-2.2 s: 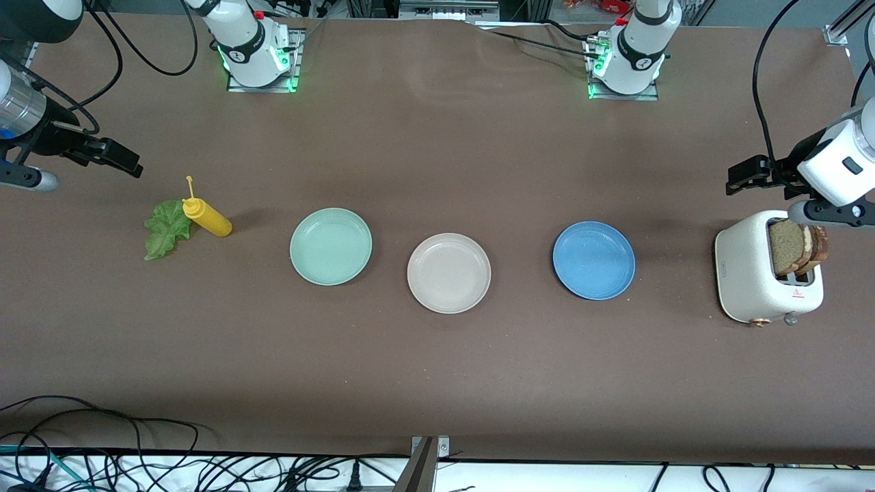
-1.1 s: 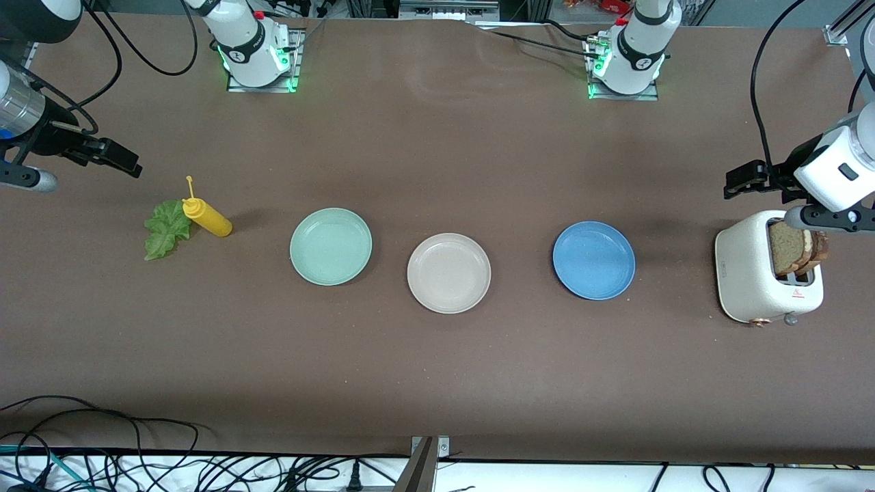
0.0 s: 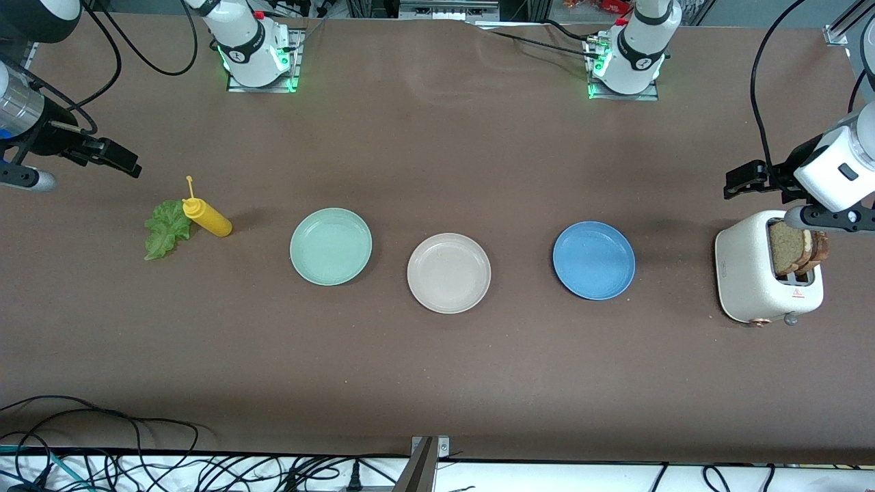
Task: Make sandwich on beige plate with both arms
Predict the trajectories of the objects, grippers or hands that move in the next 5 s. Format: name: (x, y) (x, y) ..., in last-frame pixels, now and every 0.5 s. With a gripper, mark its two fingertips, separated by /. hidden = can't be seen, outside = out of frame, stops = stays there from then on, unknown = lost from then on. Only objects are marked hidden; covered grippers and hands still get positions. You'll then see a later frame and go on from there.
robot's left gripper: (727, 193)/(780, 198) (727, 193)/(780, 198) (727, 193)/(780, 198) (726, 193)/(780, 198) (726, 193)/(780, 198) (726, 193)/(780, 198) (726, 193)/(780, 198) (725, 193)/(779, 198) (731, 199)/(783, 203) (761, 225)/(811, 224) (771, 246)/(818, 246)
robot's right gripper: (87, 162)/(135, 173) (85, 161)/(133, 172) (85, 161)/(133, 172) (85, 161)/(133, 172) (85, 161)/(133, 172) (85, 161)/(133, 172) (85, 161)/(133, 172) (85, 161)/(133, 172) (77, 163)/(123, 176) (79, 171)/(122, 185) (79, 171)/(122, 185)

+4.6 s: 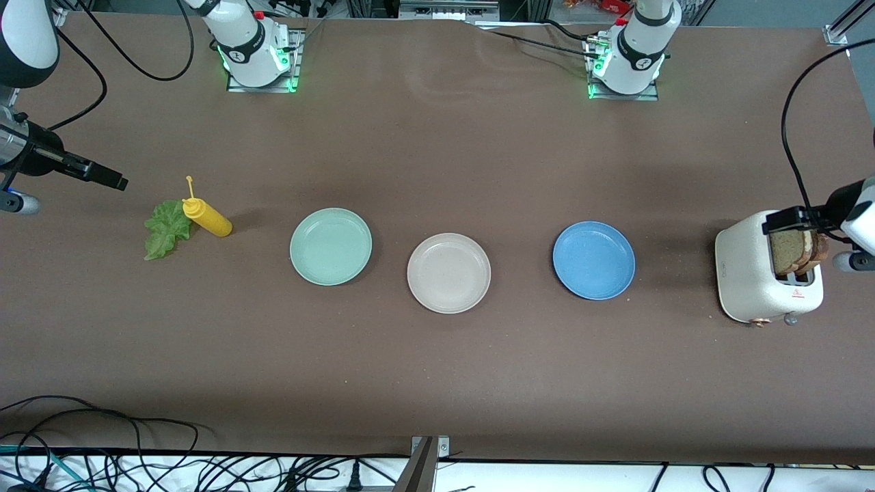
robot's left gripper: (764, 228)/(814, 227) (771, 247)/(818, 246) (771, 252)/(817, 255) (773, 255)/(817, 258) (768, 258)/(812, 261) (767, 258)/(810, 261) (766, 253)/(808, 256) (772, 250)/(801, 252) (783, 250)/(790, 251) (791, 253)/(797, 254) (821, 246)/(826, 247)

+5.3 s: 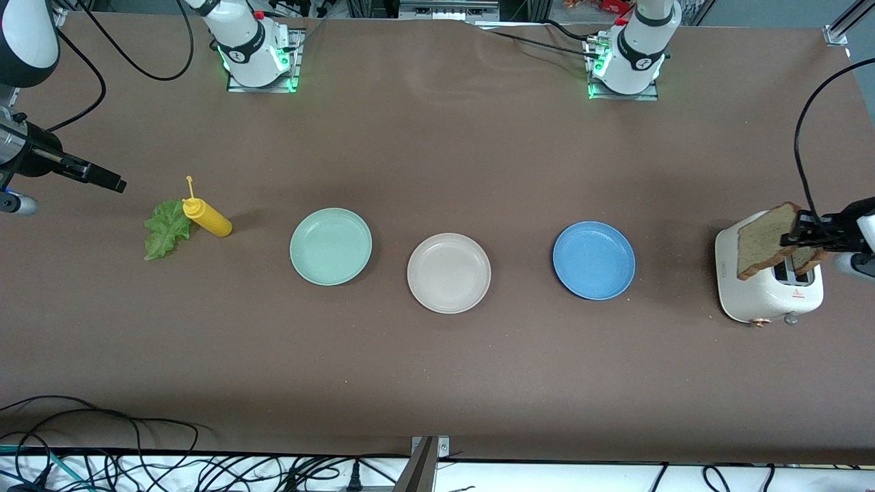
slice of bread: (767, 241) (696, 227) (608, 217) (495, 213) (455, 240) (445, 251) (439, 259) (441, 268) (448, 271) stops
robot's left gripper: (781, 240)/(786, 242) (710, 228)/(714, 229) (616, 220)/(619, 222) (502, 220)/(505, 220) (467, 249)/(469, 249) (455, 256)/(458, 256) (448, 264)/(451, 264) (448, 273)/(454, 273) (457, 284)/(481, 283) (495, 283)/(523, 285) (561, 269)/(594, 275)
robot's right gripper: (77, 173)/(121, 187) (77, 173)/(121, 187) (79, 174)/(122, 188) (71, 182)/(114, 197) (94, 202)/(133, 215) (120, 210)/(156, 222) (132, 221)/(166, 233) (139, 222)/(172, 233) (145, 222)/(178, 234) (150, 222)/(181, 233) (162, 227)/(174, 231)

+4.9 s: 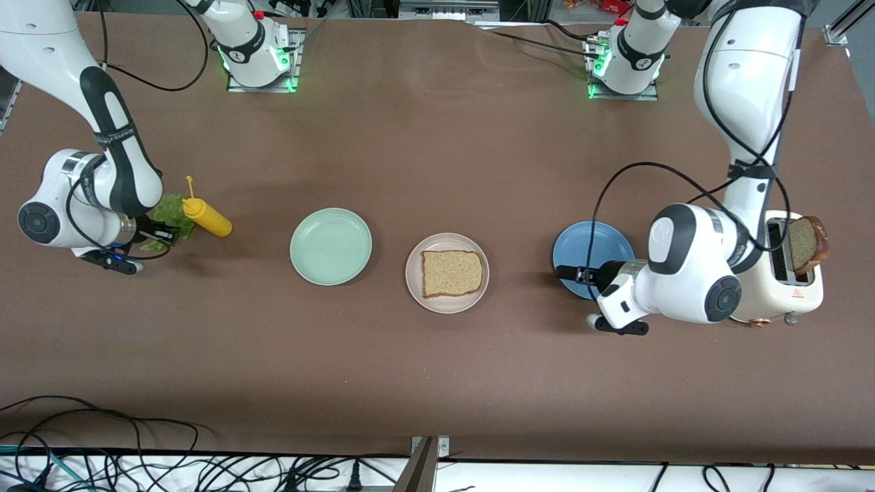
green lettuce leaf: (168, 220) (160, 211) (123, 177) (165, 171) (255, 203) (351, 237) (432, 257) (447, 261) (453, 264) stops
robot's left gripper: (555, 271)/(587, 276) (604, 263)/(642, 271) (653, 265)/(695, 270) (690, 252)/(736, 257) (723, 231)/(776, 235) (731, 225)/(785, 228) stops
robot's right gripper: (161, 226)/(175, 231) (159, 228)/(163, 229) (114, 192)/(117, 193) (143, 184)/(146, 185) (236, 214)/(238, 216) (345, 251)/(346, 254) (415, 263)/(416, 266) (437, 268)/(438, 270) (439, 269)/(440, 271) (433, 260)/(444, 282) (358, 229)/(382, 261)

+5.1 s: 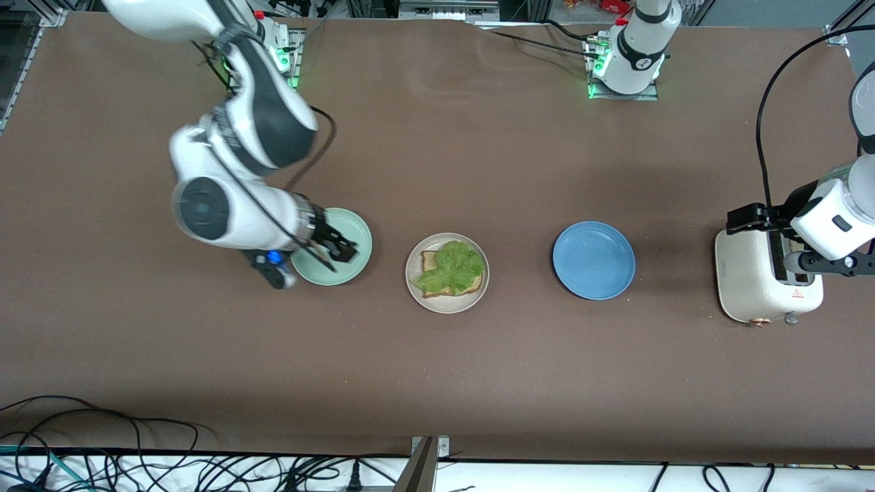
yellow mustard bottle: hidden (206, 216) (206, 216) (206, 216) (206, 216) (206, 216) (206, 216) (207, 216) (212, 228) (218, 240) (232, 260)
robot's right gripper: (320, 214)/(349, 245) (171, 190)/(213, 203) (115, 198)/(150, 185) (124, 206)/(142, 174) (151, 206)/(163, 169) (169, 216)/(180, 181) (181, 226)/(193, 192) (194, 233)/(207, 199) (206, 237)/(218, 207) (225, 243)/(228, 237) (240, 268)/(242, 265)

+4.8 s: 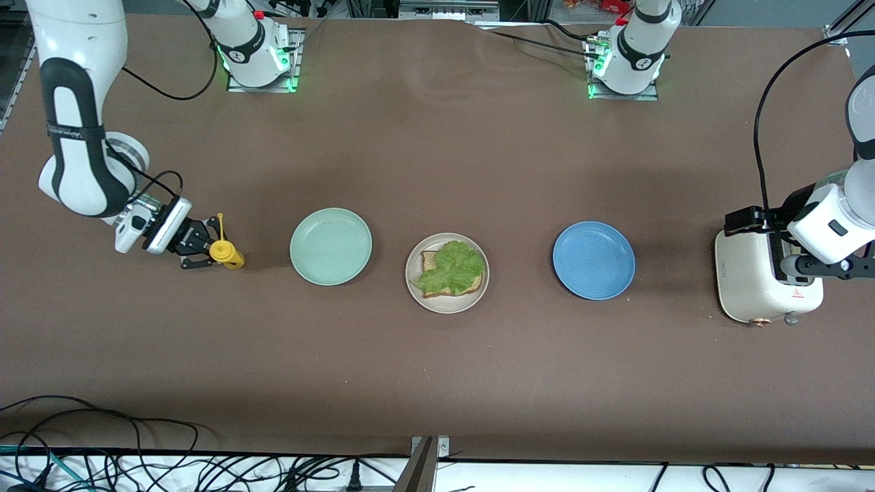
yellow mustard bottle: (227, 254) (260, 266) (292, 269) (293, 273) (287, 286) (301, 285) (325, 275) (354, 259) (374, 243) stops
robot's right gripper: (235, 261)/(237, 257) (261, 279)/(262, 278) (311, 273)/(312, 272) (295, 283)/(296, 282) (290, 294)/(291, 293) (302, 288)/(303, 287) (315, 270)/(316, 270) (348, 257)/(349, 256) (365, 249)/(366, 248) (373, 246)/(373, 245) (372, 248)/(373, 247)

